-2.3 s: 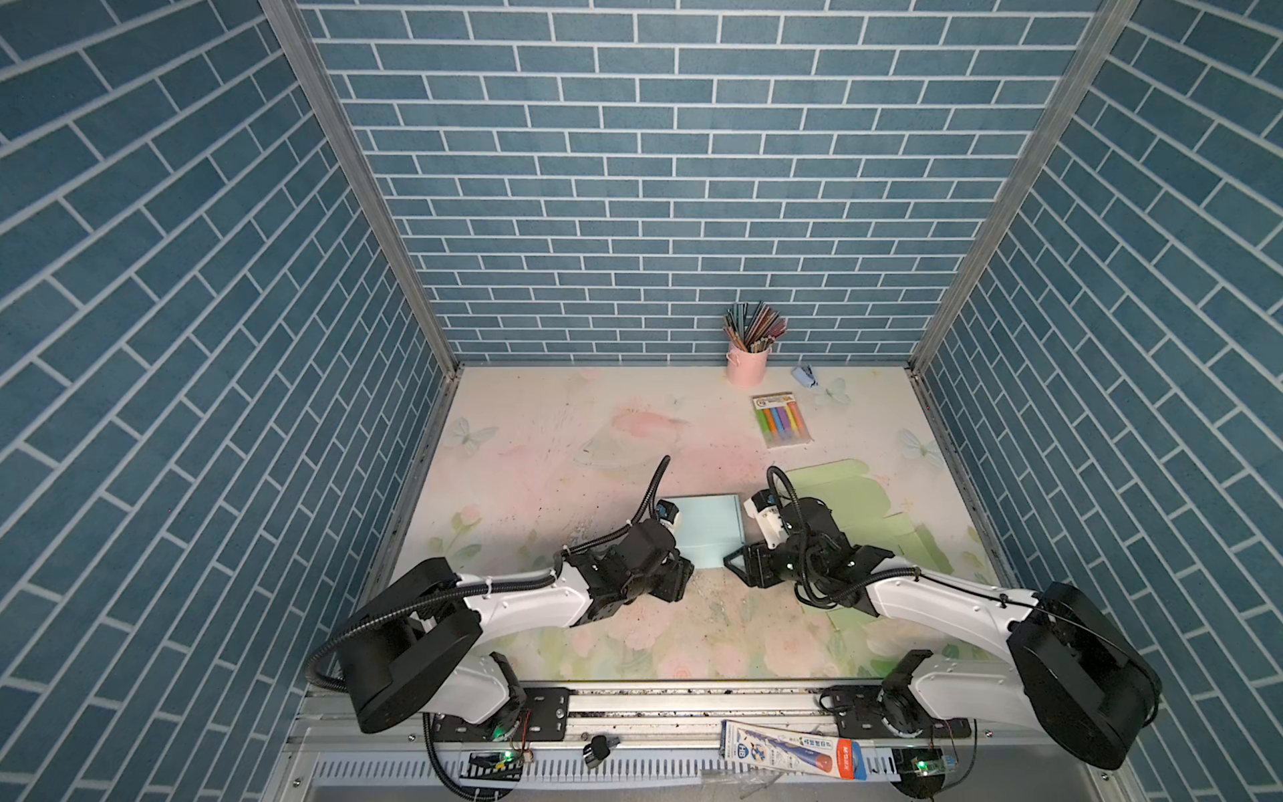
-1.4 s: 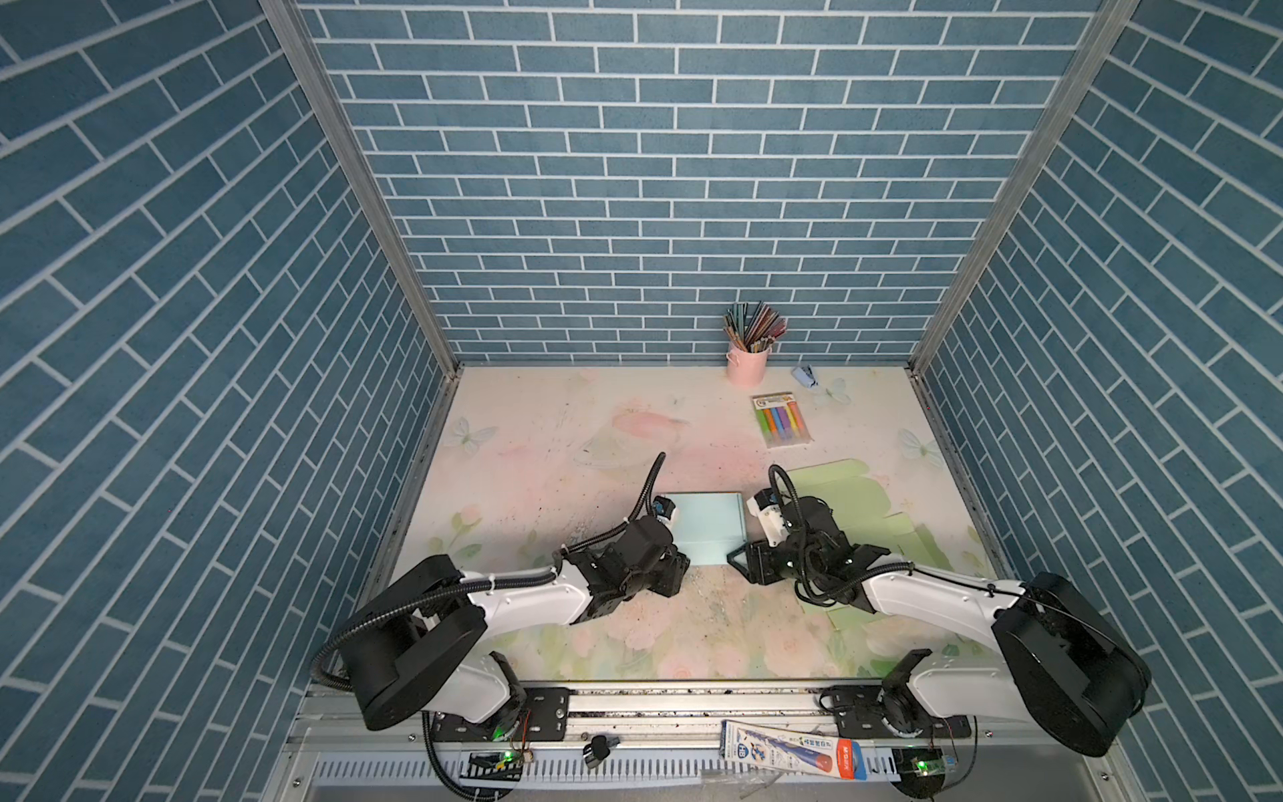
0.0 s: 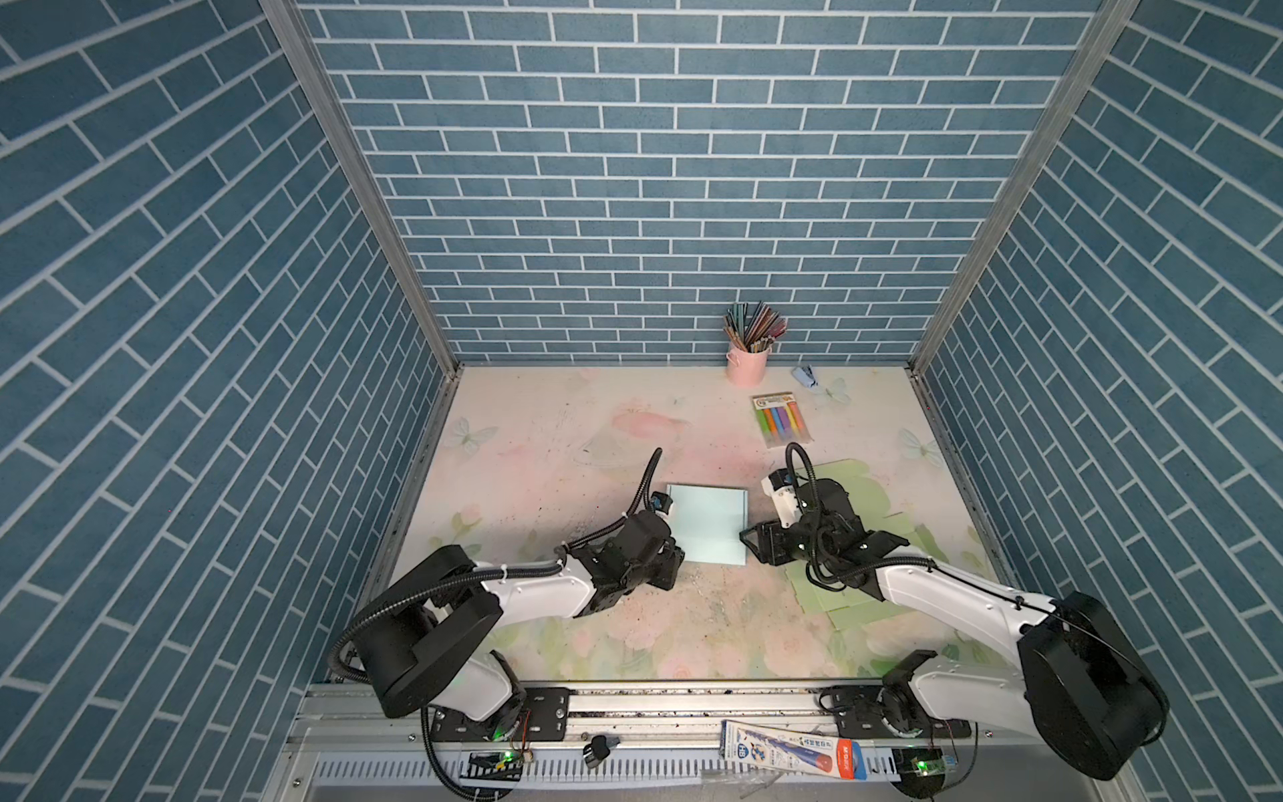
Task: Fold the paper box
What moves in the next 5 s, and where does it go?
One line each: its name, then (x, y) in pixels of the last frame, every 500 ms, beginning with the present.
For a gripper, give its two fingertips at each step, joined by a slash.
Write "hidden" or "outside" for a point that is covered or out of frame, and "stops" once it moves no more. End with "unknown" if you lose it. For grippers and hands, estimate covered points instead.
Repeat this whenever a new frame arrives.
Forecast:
light blue paper box: (706, 523) (706, 520) (707, 516) (708, 513) (708, 513) (708, 511) (705, 509) (704, 507) stops

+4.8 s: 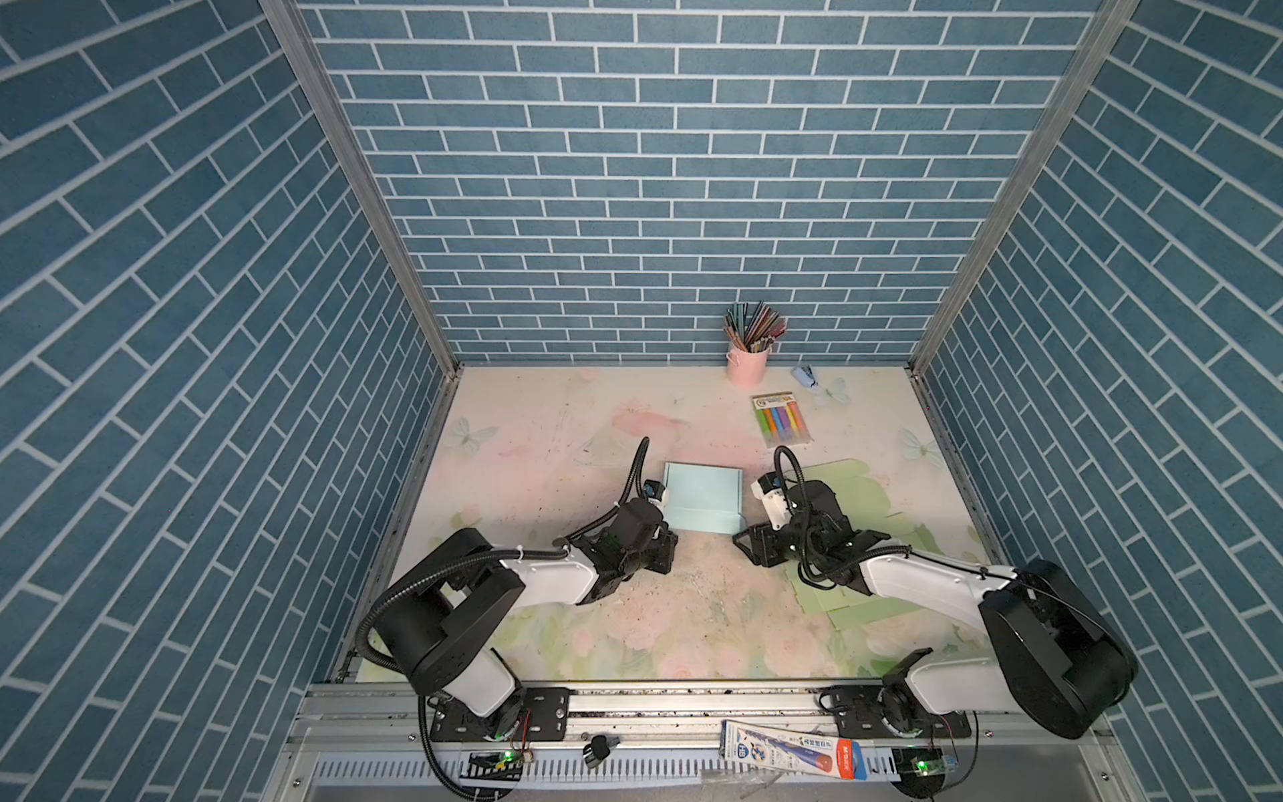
light blue paper box: (702, 497) (702, 497) (700, 499) (696, 503) (701, 535) stops
robot's left gripper: (662, 535)/(676, 539) (651, 535)/(669, 539) (645, 486)/(667, 489) (659, 486)/(677, 488) (659, 525)/(675, 528) (645, 534)/(673, 539) (656, 555)/(680, 562) (663, 565)/(684, 572) stops
robot's right gripper: (734, 540)/(754, 533) (738, 497)/(761, 491) (720, 455)/(745, 451) (713, 483)/(735, 479) (710, 509)/(730, 503) (722, 507)/(747, 500) (736, 551)/(761, 546) (727, 568)/(751, 562) stops

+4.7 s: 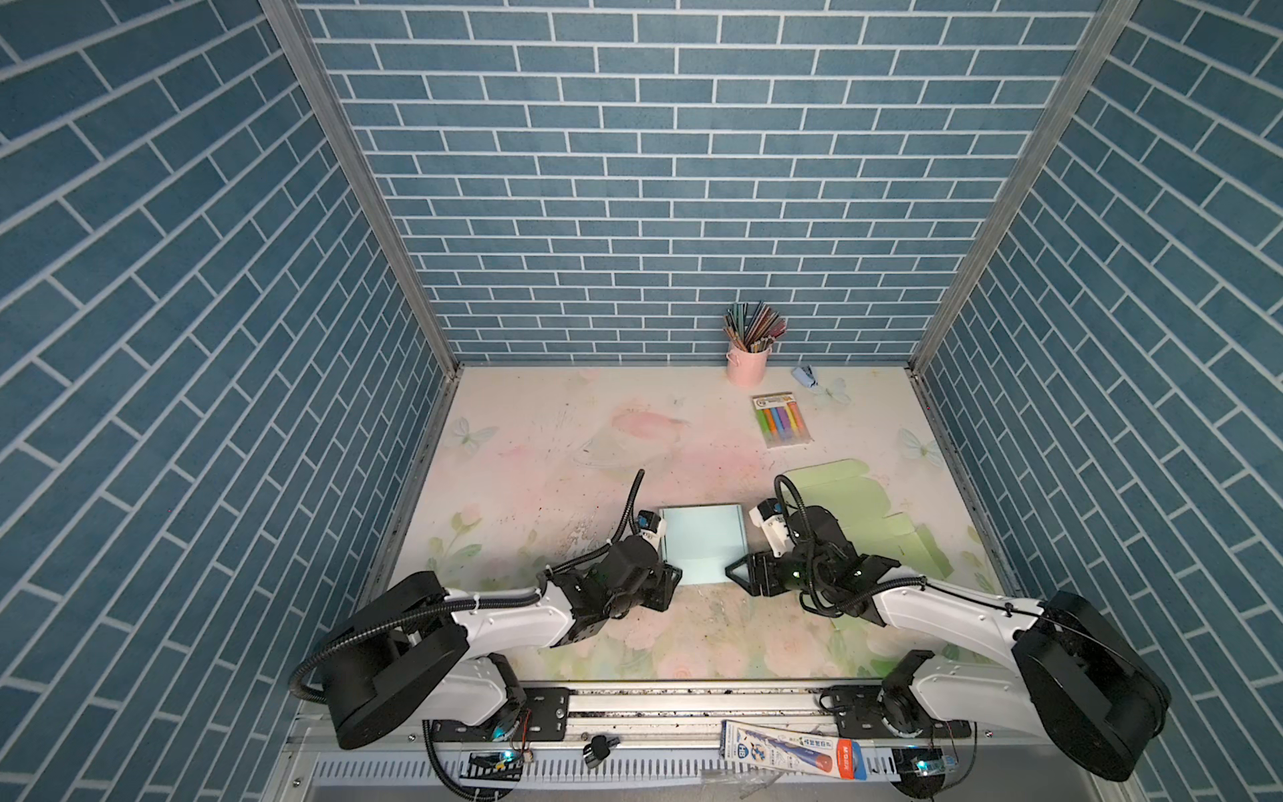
robot's left gripper: (665, 570)/(681, 574) (665, 568)/(681, 572) (664, 569)/(679, 573) (663, 568)/(678, 572) (660, 565)/(676, 569) (640, 534)/(663, 539) (665, 493)/(687, 498) (668, 491)/(686, 496) (672, 506)/(688, 512) (674, 518)/(689, 523) (672, 518)/(687, 523)
robot's right gripper: (726, 572)/(748, 567) (726, 571)/(747, 567) (725, 572)/(745, 568) (725, 573)/(744, 569) (728, 571)/(746, 568) (729, 570)/(746, 566) (729, 564)/(744, 560) (726, 559)/(741, 554) (739, 551)/(755, 547) (733, 545)/(748, 541) (732, 539)/(746, 536)

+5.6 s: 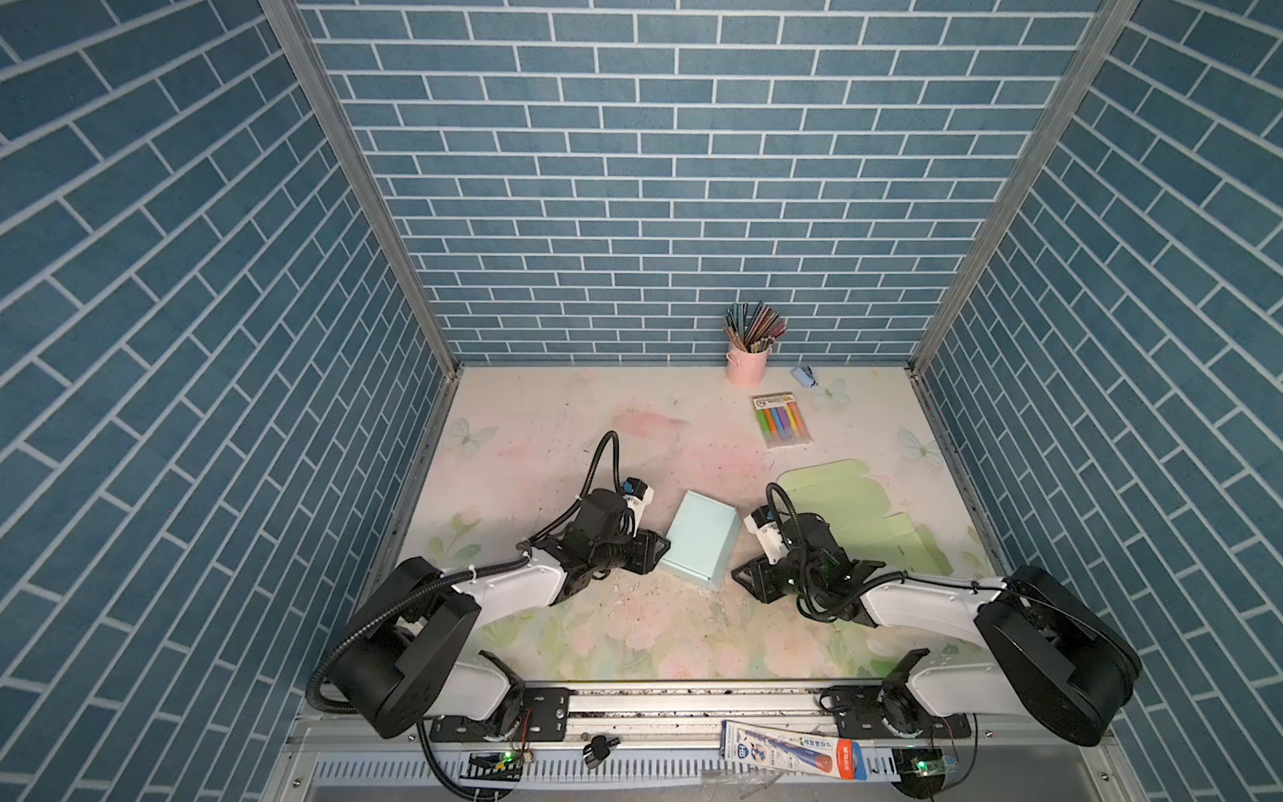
robot's left gripper: (654, 541)/(670, 546) (664, 551)/(680, 556) (665, 547)/(681, 551) (659, 553)/(675, 556) (642, 539)/(666, 542) (672, 515)/(695, 519) (685, 510)/(705, 514) (685, 505)/(704, 509) (646, 487)/(677, 492) (634, 562)/(667, 564) (643, 562)/(671, 562)
robot's right gripper: (734, 574)/(745, 570) (720, 584)/(728, 581) (711, 585)/(719, 581) (711, 586)/(719, 582) (739, 572)/(748, 571) (748, 538)/(752, 538) (737, 524)/(741, 524) (734, 527)/(738, 527) (728, 539)/(747, 533) (709, 510)/(730, 504) (702, 525)/(719, 519)

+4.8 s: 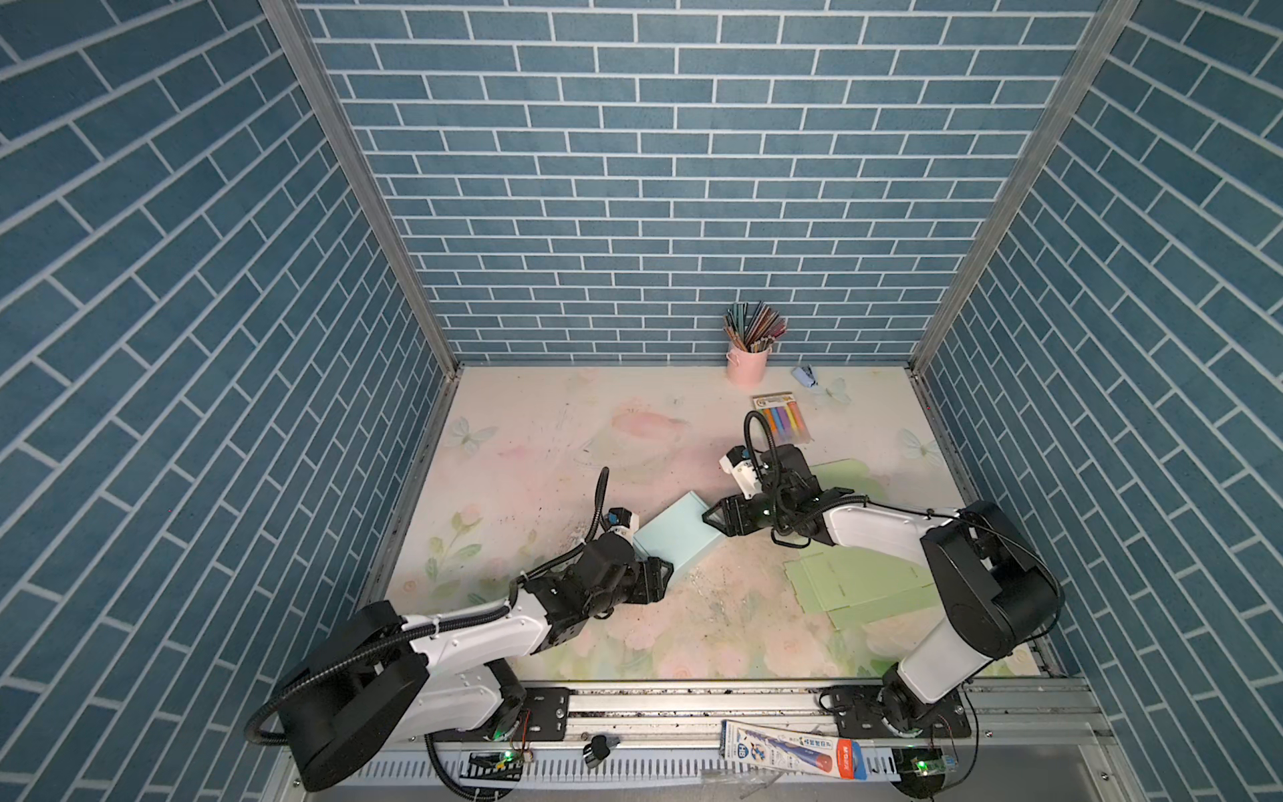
light blue paper box: (680, 533) (678, 532) (679, 501) (680, 466) (680, 445) stops
green paper box blank: (856, 545) (856, 545) (856, 545) (856, 545) (856, 545) (856, 545) (855, 545) (854, 544) (807, 545) (752, 547) (735, 561)
robot's left gripper: (641, 567)/(672, 568) (641, 554)/(665, 552) (639, 510)/(662, 508) (643, 461)/(664, 460) (646, 452)/(670, 450) (633, 466)/(667, 464) (644, 506)/(679, 513) (659, 513)/(695, 523) (644, 496)/(681, 503) (627, 497)/(664, 501) (629, 502)/(665, 506)
robot's right gripper: (703, 519)/(722, 513) (706, 536)/(720, 530) (702, 517)/(715, 513) (699, 473)/(713, 471) (697, 452)/(715, 451) (712, 453)/(739, 449) (762, 519)/(794, 518) (774, 506)/(807, 508) (719, 535)/(747, 530) (681, 582)/(706, 572) (669, 607)/(693, 593)

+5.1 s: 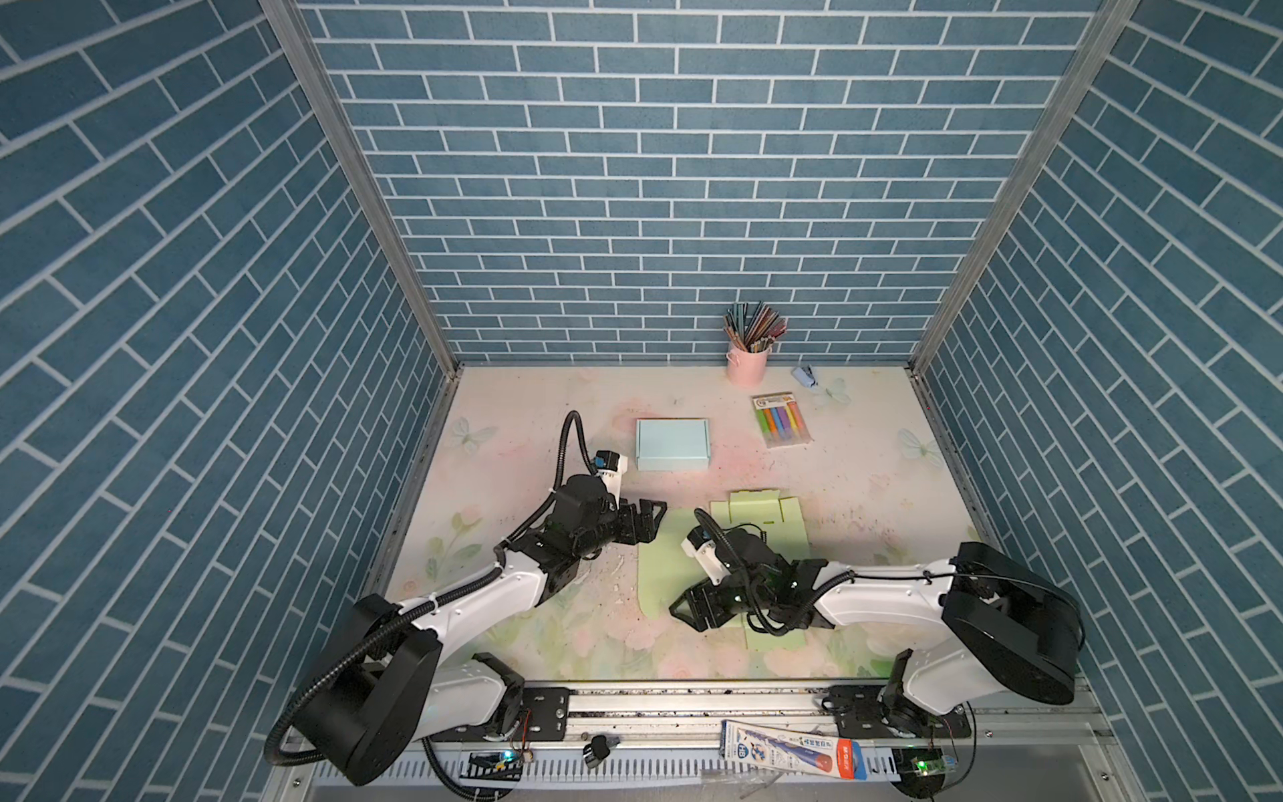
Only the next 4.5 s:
green paper box blank: (732, 563) (734, 567) (734, 567) (731, 567) (721, 567) (711, 567) (704, 567) (697, 567) stops
robot's left gripper: (628, 502)/(665, 506) (664, 519)/(700, 531) (687, 536)/(719, 550) (687, 538)/(718, 552) (682, 546)/(712, 559) (675, 552)/(706, 563) stops
robot's right gripper: (672, 609)/(697, 594) (752, 540)/(782, 538) (791, 546)/(820, 555) (786, 550)/(807, 558) (787, 555)/(794, 556) (772, 548)/(776, 548) (768, 549)/(773, 550) (759, 546)/(763, 546) (754, 543)/(761, 543) (749, 540)/(755, 541)

